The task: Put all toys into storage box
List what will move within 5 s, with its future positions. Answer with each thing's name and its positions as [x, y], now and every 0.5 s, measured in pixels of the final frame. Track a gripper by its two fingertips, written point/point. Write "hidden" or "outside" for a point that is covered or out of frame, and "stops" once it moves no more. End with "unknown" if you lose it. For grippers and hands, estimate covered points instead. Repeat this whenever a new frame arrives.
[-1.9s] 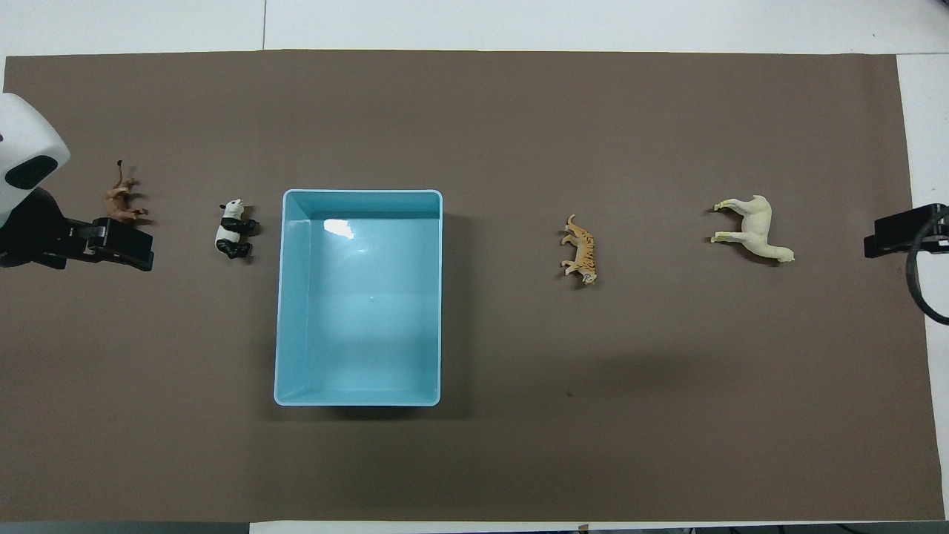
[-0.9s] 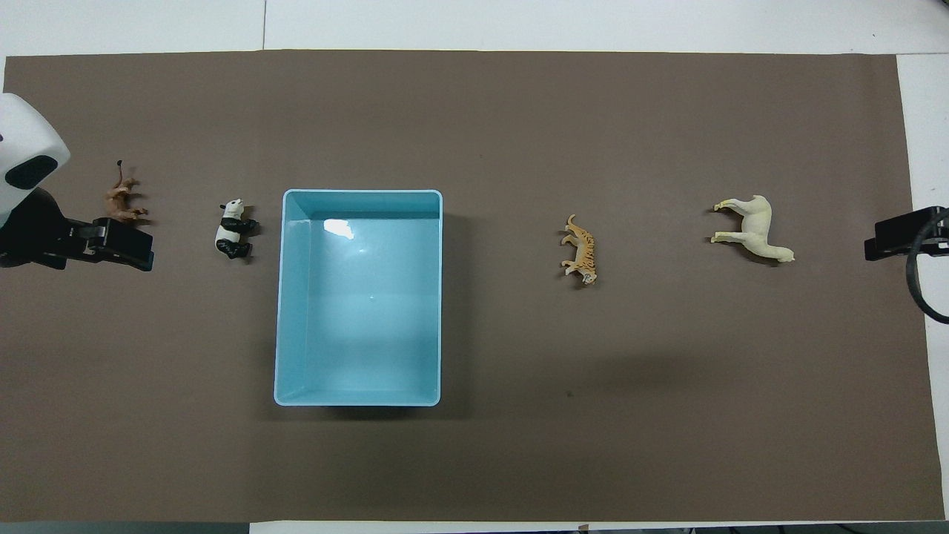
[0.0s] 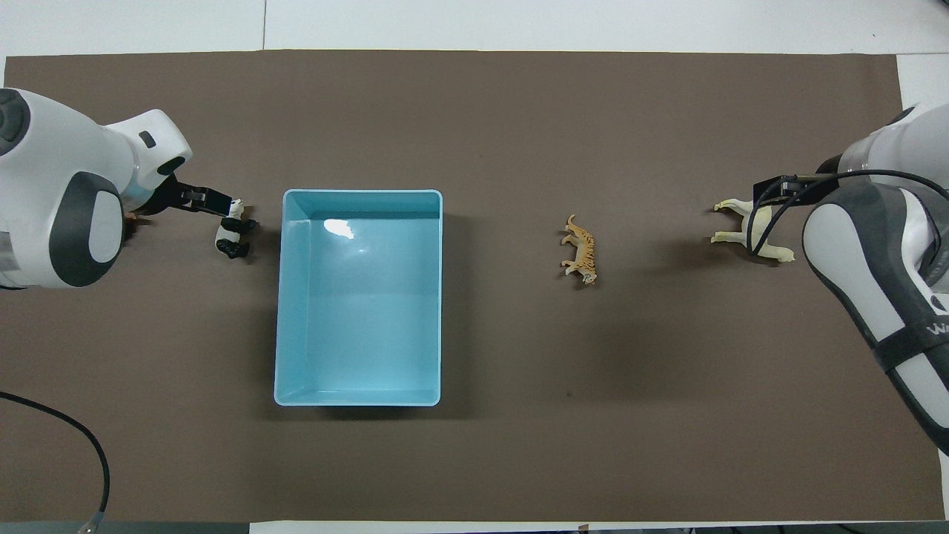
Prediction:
panda toy: [233, 228] [233, 228] [233, 228] [233, 228] [224, 200] [275, 218] [368, 277] [370, 276] hidden hidden hidden
cream llama toy: [753, 230] [753, 230] [750, 230] [750, 229] [757, 223] [783, 222] [820, 227] [606, 275] hidden hidden hidden
robot's left gripper: [218, 207]/[162, 199] [236, 222]/[183, 213] [254, 235]/[203, 228] [247, 239]/[217, 235] [214, 205]/[181, 203] [345, 231]/[311, 233] [342, 240]/[281, 246] [148, 197]/[85, 196] [101, 182]/[44, 191] [116, 177]/[65, 193] [131, 183]/[80, 197]
robot's right gripper: [816, 204]/[757, 201] [802, 216]/[746, 214] [783, 224]/[732, 227] [778, 227]/[730, 232] [763, 222]/[740, 224] [808, 210]/[782, 213] [803, 234]/[770, 234] [537, 293]/[504, 291] [413, 291]/[388, 289] [388, 301]/[363, 298] [438, 291]/[380, 273]

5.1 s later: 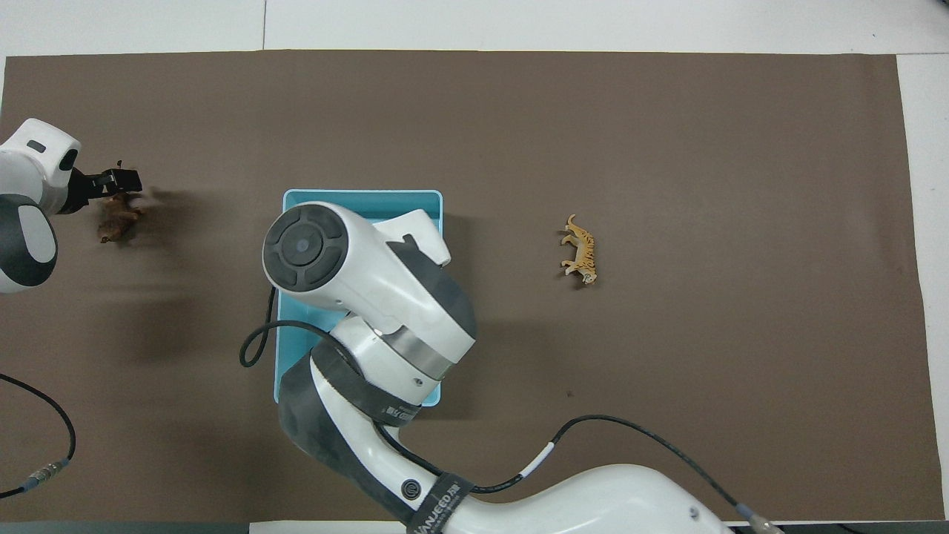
brown lion toy: [120, 209] [119, 208] [104, 183] [128, 166] [304, 233] [326, 265] [325, 270] [325, 270] hidden [326, 268] [326, 268]
orange tiger toy: [581, 251] hidden [581, 251] [581, 251] [581, 251] [581, 248] [553, 237] hidden hidden [313, 309] [313, 309]
robot's left gripper: [133, 184]/[83, 198] [129, 189]/[104, 195] [116, 171]/[96, 175] [228, 159]/[207, 165] [331, 225]/[305, 233] [334, 220]/[274, 239] [219, 194]/[150, 208] [132, 214]/[56, 217] [134, 238]/[57, 237] [137, 251]/[60, 246] [146, 241]/[70, 236]
robot's right gripper: [453, 281]/[393, 261] [575, 228]/[509, 214] [626, 227]/[571, 215] [607, 251]/[557, 242] [603, 255]/[556, 249] [590, 252]/[571, 249] [544, 241]/[522, 236] [397, 280]/[374, 276] [369, 285]/[344, 282] [402, 287]/[342, 269] [588, 191]/[513, 166]

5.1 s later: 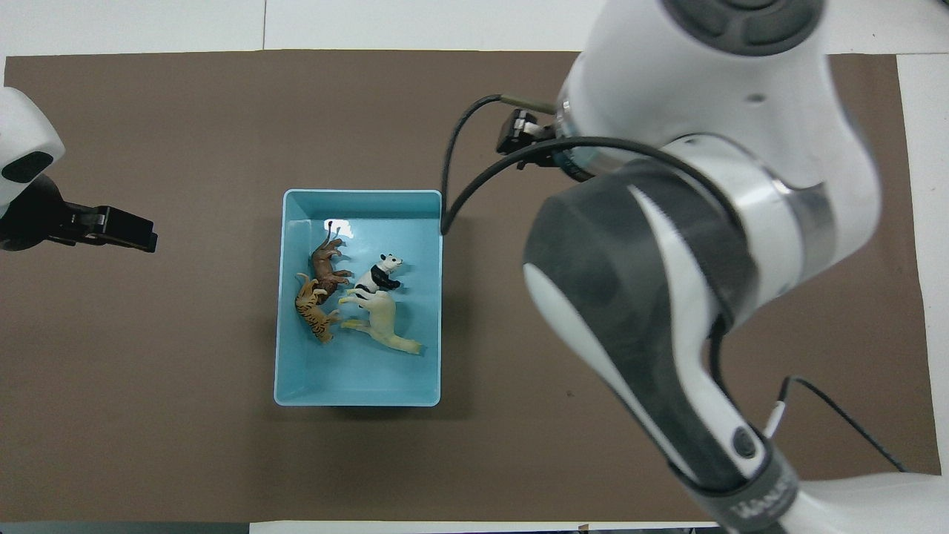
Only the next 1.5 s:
robot's right gripper: [653, 164]/[574, 143] [921, 119]/[834, 123] outside/[885, 244] [944, 245]/[861, 247]

